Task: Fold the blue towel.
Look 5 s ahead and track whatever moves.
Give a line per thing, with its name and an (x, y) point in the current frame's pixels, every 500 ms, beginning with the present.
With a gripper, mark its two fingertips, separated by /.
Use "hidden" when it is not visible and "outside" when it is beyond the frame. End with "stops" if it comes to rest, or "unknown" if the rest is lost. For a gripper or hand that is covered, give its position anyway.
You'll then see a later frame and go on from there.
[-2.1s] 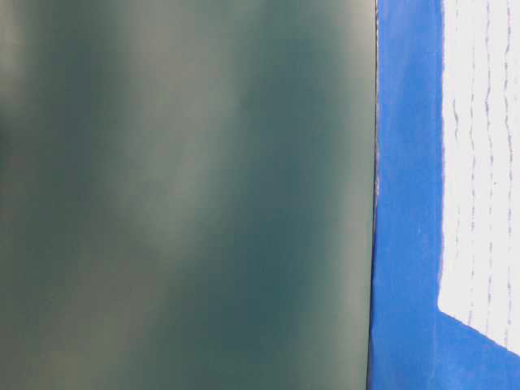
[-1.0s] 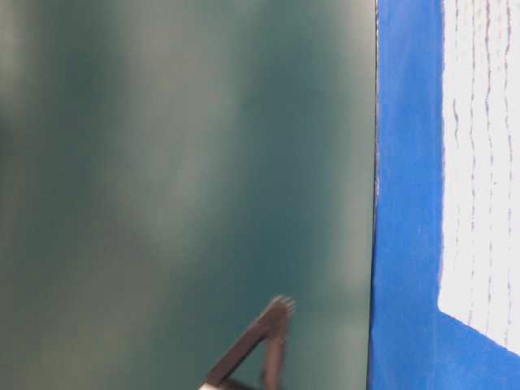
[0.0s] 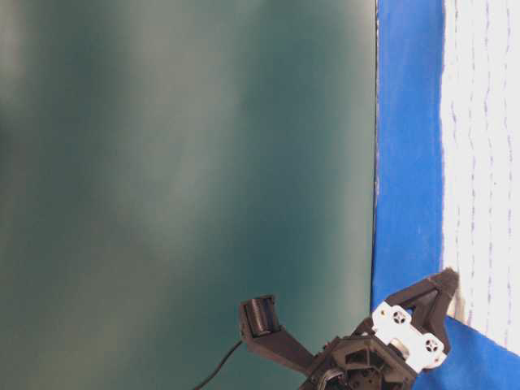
white towel with blue stripes: (483, 167) (477, 170) (471, 171) (466, 170) (473, 178) (493, 193) (513, 208) (517, 211) stops
left gripper: (448, 269)/(457, 277) (422, 268)/(430, 276) (402, 268)/(409, 275) (411, 282)/(419, 289) (437, 308)/(444, 317) (473, 330)/(478, 340) (510, 353)/(512, 363) (509, 344)/(518, 355) (499, 327)/(518, 340) (507, 326)/(518, 336) (515, 330)/(518, 337)

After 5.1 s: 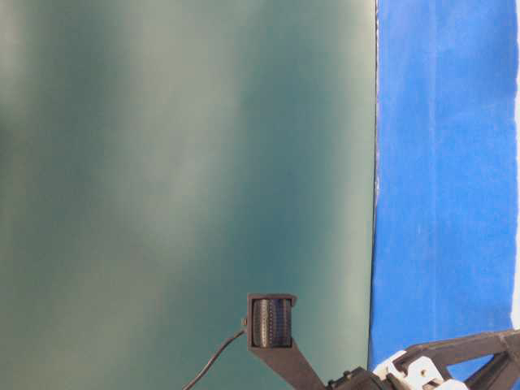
white towel with blue stripes: (518, 211) (497, 236) (464, 196) (446, 127) (413, 66) (373, 17) (357, 11) (462, 55) (460, 88) (466, 106) (466, 107)
left gripper: (517, 331)/(518, 337) (464, 327)/(472, 337) (411, 321)/(419, 330) (390, 213)/(398, 224) outside outside outside (503, 12)/(512, 17) (518, 71)/(518, 82) (508, 85)/(518, 85) (368, 178)/(383, 177)
right gripper: outside outside outside outside outside outside outside (342, 105)/(345, 100) (344, 143)/(348, 137) (334, 146)/(339, 140) outside

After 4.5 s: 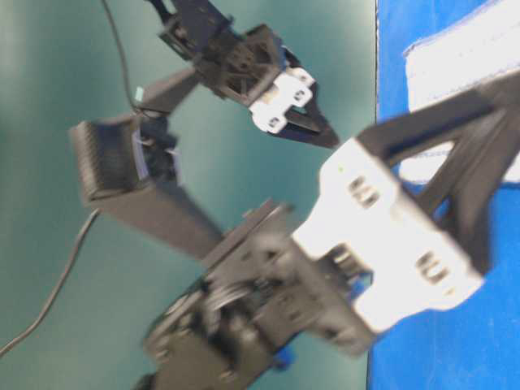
white towel with blue stripes: (466, 107) (466, 107) (466, 107) (466, 107) (466, 107) (467, 108) (468, 109) (461, 110) (448, 110) (429, 107) (431, 102)
left gripper: (508, 85)/(518, 85) (360, 182)/(376, 181) (213, 279)/(233, 277) (215, 255)/(229, 259) (314, 195)/(323, 199) (394, 162)/(402, 167) (415, 160)/(423, 165) (397, 163)/(404, 168) (367, 162)/(374, 167) (341, 159)/(348, 165) (367, 168)/(375, 174)
right gripper: (333, 146)/(339, 141) outside outside (251, 4)/(257, 2) (336, 42)/(341, 38) (402, 72)/(407, 64) (417, 80)/(422, 73) (406, 79)/(411, 73) (377, 78)/(382, 71) (337, 66)/(343, 59) (349, 36)/(355, 29)

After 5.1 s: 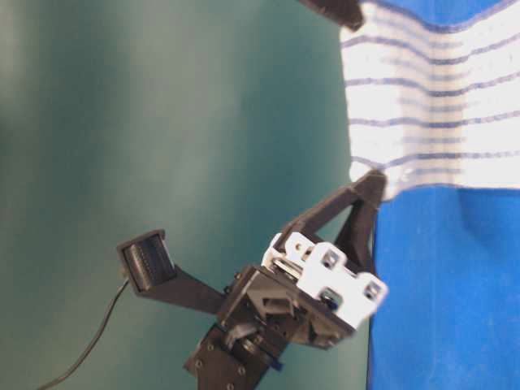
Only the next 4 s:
white towel with blue stripes: (433, 102) (474, 100) (489, 101) stops
left gripper: (375, 171)/(384, 177) (469, 171)/(481, 178) (511, 171)/(518, 179) (497, 186)/(518, 199) (386, 262)/(411, 274) (224, 368)/(236, 376) outside outside outside

